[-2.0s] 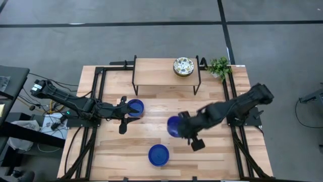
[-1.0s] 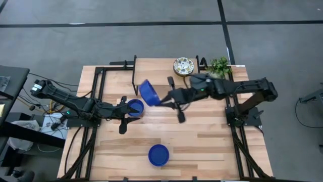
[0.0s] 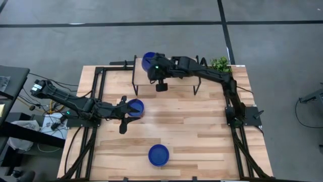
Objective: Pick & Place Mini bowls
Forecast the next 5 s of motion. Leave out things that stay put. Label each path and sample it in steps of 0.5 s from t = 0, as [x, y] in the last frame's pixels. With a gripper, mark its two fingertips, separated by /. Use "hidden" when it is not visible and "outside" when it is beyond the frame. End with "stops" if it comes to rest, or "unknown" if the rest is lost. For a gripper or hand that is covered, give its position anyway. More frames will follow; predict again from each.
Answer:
blue plastic bowl: [152, 63] [153, 70] stops
robot's right gripper: [152, 73]/[152, 73] [155, 79]/[155, 79] [157, 78]/[157, 78] [157, 77]/[157, 77] [157, 77]/[157, 76] [157, 79]/[156, 75] [160, 86]/[159, 82] [169, 113]/[166, 110] [177, 134]/[174, 131] [183, 143]/[181, 139] [173, 145]/[173, 141]

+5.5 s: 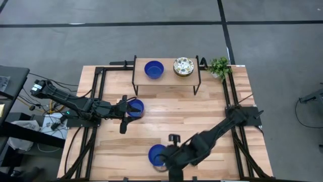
blue plastic bowl: [158, 155] [158, 155] [158, 155] [158, 155] [158, 155] [159, 155] [160, 154] [161, 147] [162, 140] [161, 122] [154, 84]
robot's right gripper: [166, 162]/[166, 157] [166, 167]/[165, 163] [170, 164]/[166, 161] [169, 163]/[165, 160] [170, 163]/[167, 161] [170, 164]/[167, 162] [169, 162]/[167, 162] [169, 159]/[169, 159] [168, 151]/[168, 151] [168, 134]/[168, 134] [159, 98]/[159, 98]

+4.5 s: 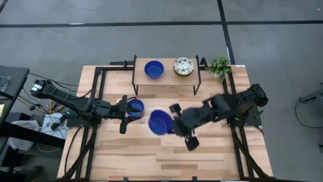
blue plastic bowl: [161, 122] [154, 84] [154, 62] [153, 62] [155, 63] [156, 65] [155, 66] [154, 67] stops
robot's right gripper: [168, 134]/[168, 134] [159, 98]/[159, 98] [158, 75]/[158, 75] [157, 71]/[157, 71] [160, 72]/[160, 72] [161, 73]/[161, 73] [160, 72]/[160, 72] [159, 74]/[159, 74] [159, 74]/[159, 74] [159, 74]/[159, 74] [160, 73]/[159, 70]

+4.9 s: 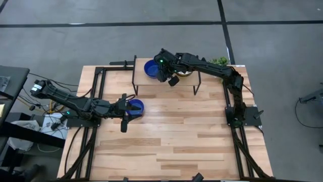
robot's right gripper: [160, 73]/[158, 71] [160, 73]/[159, 71] [161, 73]/[159, 70] [172, 71]/[171, 68] [189, 70]/[188, 67] [190, 75]/[189, 73] [194, 78]/[193, 76] [205, 77]/[205, 75] [212, 83]/[212, 81] [215, 86]/[215, 84] [210, 89]/[210, 87]

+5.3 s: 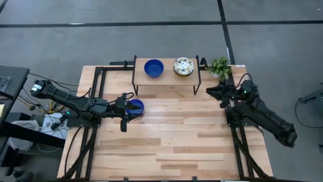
robot's left gripper: [142, 108]/[142, 114] [142, 108]/[142, 114] [142, 106]/[143, 112] [143, 108]/[144, 113] [141, 112]/[141, 117] [137, 114]/[138, 119] [135, 115]/[135, 120] [133, 116]/[133, 120] [133, 116]/[133, 121] [134, 118]/[134, 119] [137, 121]/[137, 121]

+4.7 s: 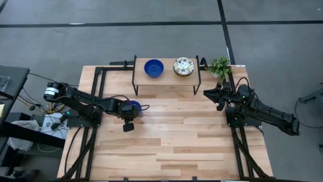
blue plastic bowl: [133, 109] [138, 114] [150, 113] [164, 102] [166, 89] [157, 67] [150, 48] [152, 50] [156, 50] [154, 54] [154, 61]
robot's left gripper: [134, 119]/[134, 119] [140, 122]/[140, 122] [151, 121]/[151, 121] [162, 112]/[162, 112] [163, 102]/[163, 102] [157, 80]/[157, 80] [152, 61]/[152, 61] [153, 62]/[154, 63] [158, 61]/[158, 61] [157, 63]/[157, 63] [156, 70]/[156, 70]

